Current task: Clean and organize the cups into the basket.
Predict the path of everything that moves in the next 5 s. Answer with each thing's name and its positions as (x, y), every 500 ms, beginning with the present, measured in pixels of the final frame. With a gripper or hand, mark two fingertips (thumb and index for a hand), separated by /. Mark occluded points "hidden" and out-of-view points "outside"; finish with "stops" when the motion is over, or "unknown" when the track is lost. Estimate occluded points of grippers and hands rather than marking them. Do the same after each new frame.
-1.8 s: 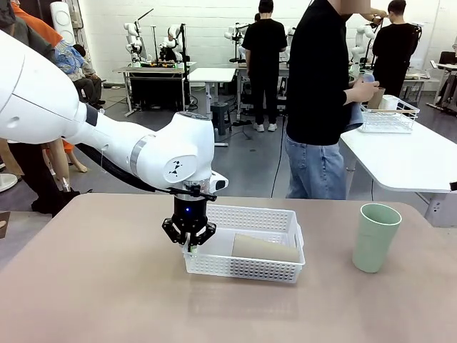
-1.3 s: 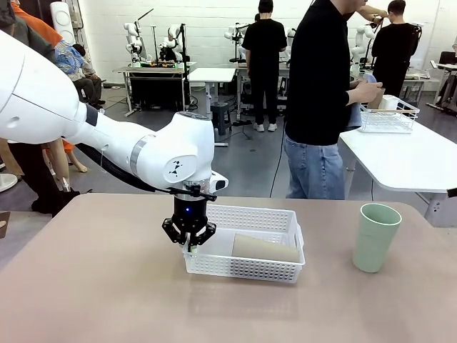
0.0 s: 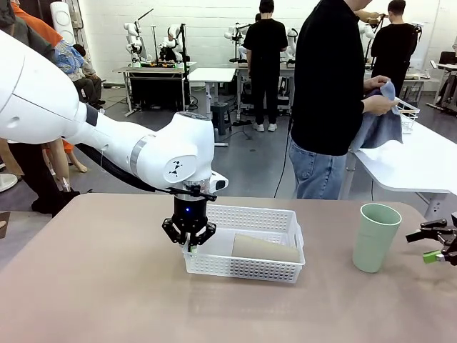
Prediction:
green cup: (376, 238) (376, 238) (376, 238) (376, 238) (376, 238) (376, 238) (375, 238) (375, 238) (373, 226) (373, 211) (370, 202)
blue towel: (376, 119) (377, 105) (375, 98) (372, 106) (387, 100) (396, 96) (397, 96) (395, 96) (391, 99) stops
hand on the right: (398, 102)/(393, 106) (392, 95)/(393, 99) (387, 91)/(391, 95) (386, 94)/(390, 98) (391, 77)/(397, 82) (399, 70)/(406, 74) (399, 68)/(408, 72) (396, 68)/(404, 73) (394, 71)/(400, 76) (395, 72)/(402, 77) (397, 74)/(404, 79)
hand on the left: (383, 81)/(390, 79) (377, 81)/(384, 81) outside (368, 67)/(379, 74) outside (402, 65)/(411, 66) outside (396, 64)/(403, 64) (395, 64)/(402, 65) outside outside
robot's right gripper: (407, 240)/(422, 258) (392, 233)/(408, 254) (395, 234)/(411, 254) (383, 238)/(397, 258) (374, 240)/(386, 260) (367, 242)/(380, 262) (356, 246)/(367, 263) (358, 252)/(361, 258) (353, 240)/(365, 258) (350, 218)/(361, 237) (350, 219)/(362, 238)

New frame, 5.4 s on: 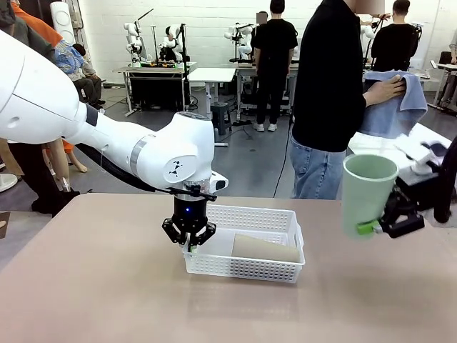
green cup: (366, 196) (336, 186) (307, 218) (288, 215) (269, 212) (264, 215) (264, 221) (264, 228) stops
blue towel: (392, 104) (389, 104) hidden (381, 114) (380, 117) (382, 117) (381, 116) (381, 112) (382, 107) hidden (386, 106)
hand on the right: (398, 76)/(405, 81) (400, 79)/(407, 84) outside outside outside outside outside (385, 80)/(393, 85) (385, 79)/(393, 84) outside (402, 77)/(414, 78)
robot's right gripper: (343, 209)/(357, 231) (328, 204)/(342, 226) (320, 224)/(332, 245) (298, 217)/(307, 235) (274, 216)/(281, 234) (273, 222)/(279, 239) (275, 229)/(281, 245) (276, 226)/(284, 245) (273, 222)/(281, 242) (304, 182)/(317, 207) (423, 181)/(445, 214)

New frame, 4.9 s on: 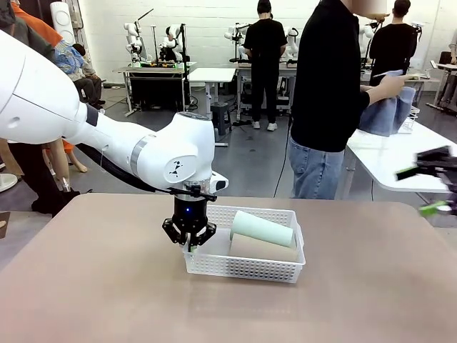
brown cup: hidden (381, 93) (378, 105) (377, 183) (373, 244) stops
blue towel: (386, 104) (386, 114) (387, 119) (376, 115) (372, 115) (368, 111) (356, 111) (355, 111) (358, 113) (369, 120) (383, 106)
hand on the right: (402, 76)/(414, 76) (404, 83)/(413, 86) (396, 91)/(407, 97) (382, 164)/(392, 173) (381, 207)/(374, 228) (410, 158)/(422, 169) (373, 81)/(381, 87) (372, 80)/(381, 85) (378, 81)/(387, 86) (394, 84)/(401, 91) (403, 111)/(405, 118)
hand on the left: (372, 87)/(378, 89) (374, 84)/(379, 90) outside (384, 101)/(390, 94) (385, 98)/(388, 92) (381, 94)/(382, 90) (363, 81)/(371, 81) outside outside (391, 84)/(398, 81) (405, 65)/(408, 64)
robot's right gripper: (400, 179)/(421, 211) (454, 204)/outside (450, 211)/outside (454, 212)/outside (453, 212)/outside (453, 212)/outside (425, 238)/(441, 261) (405, 252)/(420, 274) (393, 253)/(409, 276) (386, 251)/(402, 274) (377, 243)/(390, 266)

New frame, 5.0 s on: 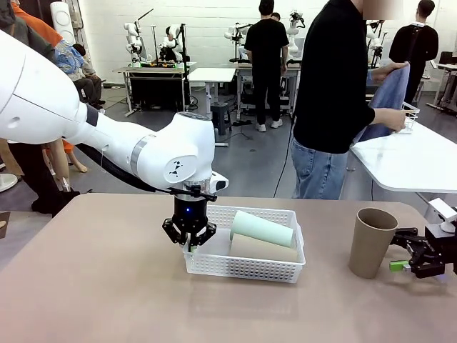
brown cup: (372, 243) (372, 243) (372, 243) (370, 243) (370, 233) (370, 208) (371, 193) (371, 194) (338, 201) (276, 220) (270, 230)
blue towel: (383, 106) (412, 110) (423, 131) (400, 148) (402, 151) (401, 151) (404, 151) (405, 150) (411, 153) hidden (414, 156)
hand on the right: (403, 111)/(405, 118) (448, 89)/(448, 95) (437, 108)/(437, 118) (409, 140)/(409, 152) (432, 143)/(434, 152) (434, 149)/(442, 156) (398, 142)/(402, 150) (417, 133)/(422, 142) outside outside (402, 149)/(406, 156)
hand on the left: (405, 65)/(408, 64) (412, 72)/(416, 72) (393, 93)/(397, 91) (376, 116)/(380, 112) outside outside outside (400, 124)/(407, 126) outside outside outside
robot's right gripper: (377, 243)/(390, 266) (371, 244)/(383, 266) (359, 246)/(371, 268) (351, 254)/(353, 260) (351, 252)/(356, 263) (349, 221)/(360, 242) (346, 204)/(359, 226) (346, 205)/(359, 226) (319, 210)/(331, 233) (279, 236)/(285, 256) (279, 239)/(284, 258)

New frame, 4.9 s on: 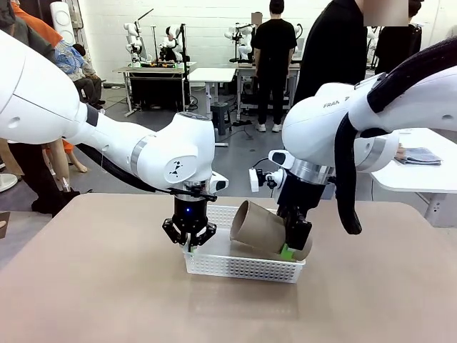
brown cup: (270, 231) (268, 225) (266, 219) (264, 213) (266, 221) stops
hand on the right: (402, 149)/(406, 156) outside outside outside (342, 189)/(348, 189) (344, 193)/(351, 195) (343, 195)/(352, 198) (341, 194)/(349, 196) (338, 191)/(347, 194) stops
robot's right gripper: (278, 240)/(283, 258) (276, 229)/(280, 248) (270, 216)/(273, 235) (271, 218)/(274, 236) (273, 218)/(277, 240) (273, 218)/(276, 240) (281, 196)/(285, 220) (377, 173)/(400, 204) (408, 185)/(432, 214) (406, 182)/(429, 210) (406, 182)/(429, 210)

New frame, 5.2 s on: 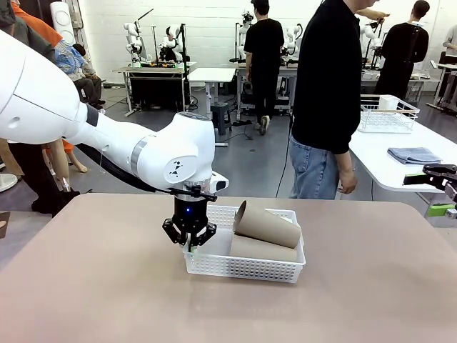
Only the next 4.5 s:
brown cup: (266, 224) (251, 217) (235, 210) (213, 203) (200, 202) (196, 199) (179, 192) (161, 187) (148, 186) (136, 188)
beige cup: (263, 252) (247, 243) (230, 235) (208, 228) (196, 227) (190, 224) (171, 215) (154, 209) (141, 207) (128, 209)
white perforated plastic basket: (244, 245) (228, 236) (212, 226) (190, 219) (177, 218) (172, 215) (154, 205) (136, 199) (122, 198) (110, 200)
robot's left gripper: (190, 255)/(188, 255) (190, 255)/(188, 255) (182, 244)/(180, 244) (131, 221)/(129, 221) (123, 224)/(121, 224) (122, 223)/(121, 223) (102, 202)/(100, 202) (85, 196)/(83, 195) (71, 195)/(69, 195) (60, 199)/(58, 198)
robot's right gripper: (406, 182)/(429, 210) (406, 182)/(429, 210) (414, 181)/(433, 203) outside outside outside outside outside outside outside

